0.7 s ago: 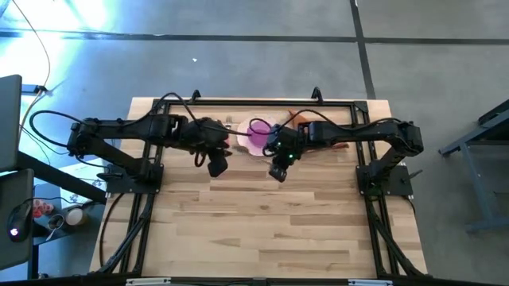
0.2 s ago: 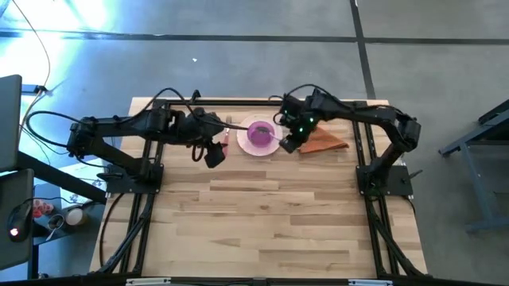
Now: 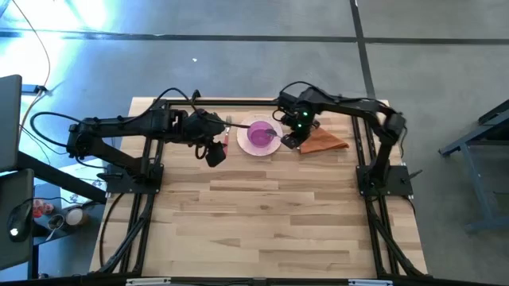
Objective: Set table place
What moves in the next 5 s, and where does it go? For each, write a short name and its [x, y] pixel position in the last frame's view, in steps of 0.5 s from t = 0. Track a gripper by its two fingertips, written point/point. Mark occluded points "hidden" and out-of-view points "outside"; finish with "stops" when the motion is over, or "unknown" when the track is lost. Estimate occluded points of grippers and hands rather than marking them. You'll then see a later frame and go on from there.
metal spoon: [282, 137] [271, 133] stops
robot's left gripper: [221, 134]/[226, 145] [219, 131]/[224, 142] [220, 132]/[225, 143] [221, 132]/[225, 143] [221, 132]/[225, 143] [221, 132]/[225, 144] [224, 156]/[224, 157] [208, 157]/[208, 157] [204, 161]/[204, 161] stops
robot's right gripper: [295, 148]/[295, 148] [282, 143]/[282, 143] [281, 138]/[281, 138] [286, 142]/[286, 142] [285, 142]/[287, 139] [289, 121]/[293, 116] [317, 113]/[318, 113] [323, 142]/[323, 142] [324, 149]/[324, 149] [321, 153]/[321, 153] [321, 153]/[321, 153]

